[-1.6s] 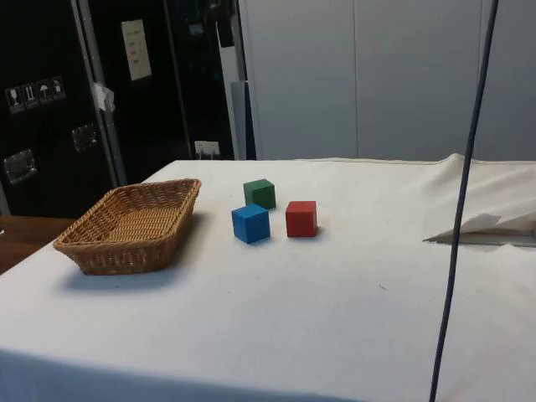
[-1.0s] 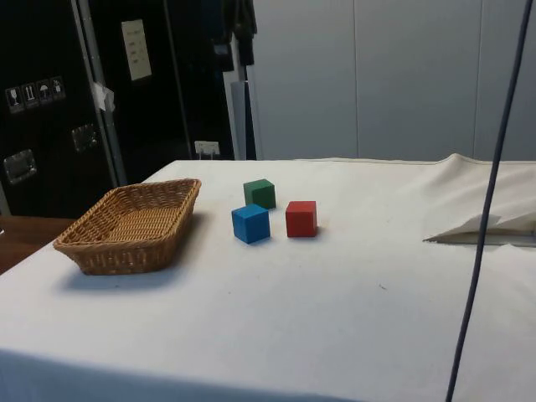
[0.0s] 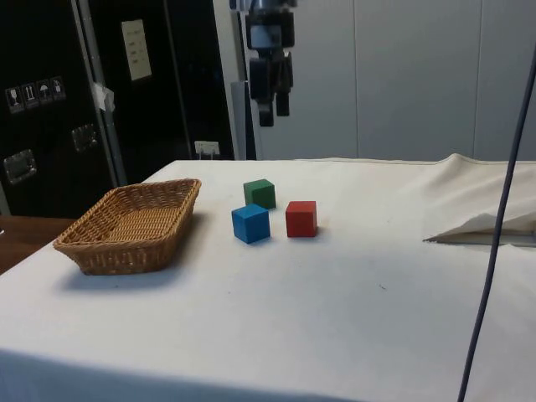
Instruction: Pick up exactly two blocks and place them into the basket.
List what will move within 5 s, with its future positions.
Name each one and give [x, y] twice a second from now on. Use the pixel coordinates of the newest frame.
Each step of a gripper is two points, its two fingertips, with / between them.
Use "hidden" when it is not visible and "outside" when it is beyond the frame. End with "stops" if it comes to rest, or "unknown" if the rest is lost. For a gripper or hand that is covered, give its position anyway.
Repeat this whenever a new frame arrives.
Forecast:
red block: [301, 219] [301, 219] [301, 219] [301, 219] [302, 218] [302, 217] [301, 210] [289, 183] [262, 160] [234, 140] [220, 134]
robot gripper: [266, 126]/[283, 116] [277, 151]/[291, 138] [287, 177]/[300, 162] [295, 206]/[307, 186] [299, 224]/[310, 203] [300, 224]/[308, 206] [299, 218]/[306, 203] [287, 189]/[294, 177] [259, 165]/[267, 154] [231, 144]/[240, 135] [216, 139]/[226, 130]

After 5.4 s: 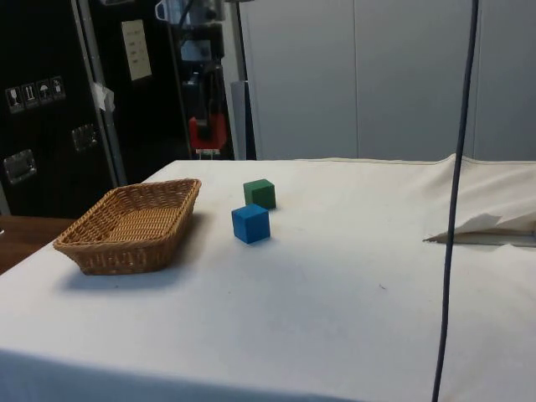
red block: [208, 131] [176, 145] [144, 174] [125, 200] [124, 220] [123, 236] stops
robot gripper: [204, 137]/[214, 128] [172, 152]/[183, 141] [139, 182]/[151, 168] [118, 205]/[133, 189] [112, 216]/[133, 197] [109, 221]/[134, 200] [116, 201]/[140, 181] [131, 186]/[156, 168] [160, 183]/[182, 167] [192, 183]/[210, 168] [220, 186]/[234, 171]

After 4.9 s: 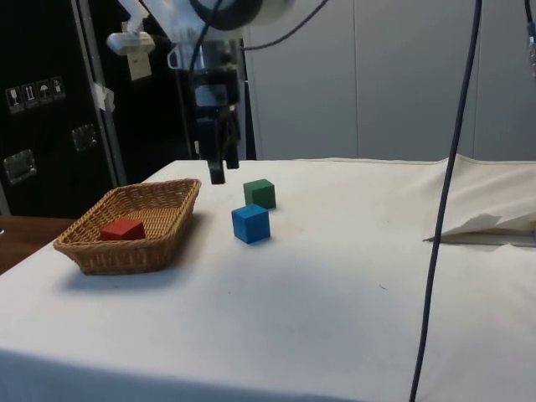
blue block: [250, 224] [250, 224] [250, 224] [251, 224] [251, 224] [251, 224] [247, 209] [244, 194] [227, 164] [205, 141] [178, 141]
robot gripper: [218, 183]/[233, 168] [227, 197]/[241, 181] [237, 211]/[249, 193] [243, 223]/[254, 204] [244, 231]/[254, 213] [245, 240]/[255, 222] [241, 225]/[251, 208] [237, 210]/[247, 193] [220, 178]/[231, 163] [198, 152]/[210, 140] [170, 152]/[183, 140]

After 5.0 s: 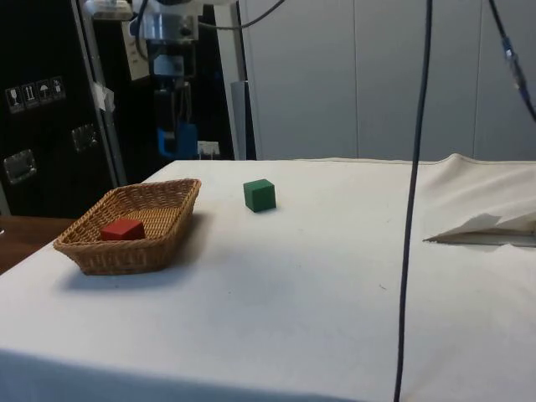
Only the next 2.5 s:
blue block: [178, 141] [166, 167] [155, 192] [151, 205] [152, 210] [153, 214]
robot gripper: [170, 152]/[183, 140] [160, 179]/[172, 165] [149, 206]/[161, 190] [147, 211]/[158, 194] [151, 201]/[162, 184] [154, 192]/[165, 174]

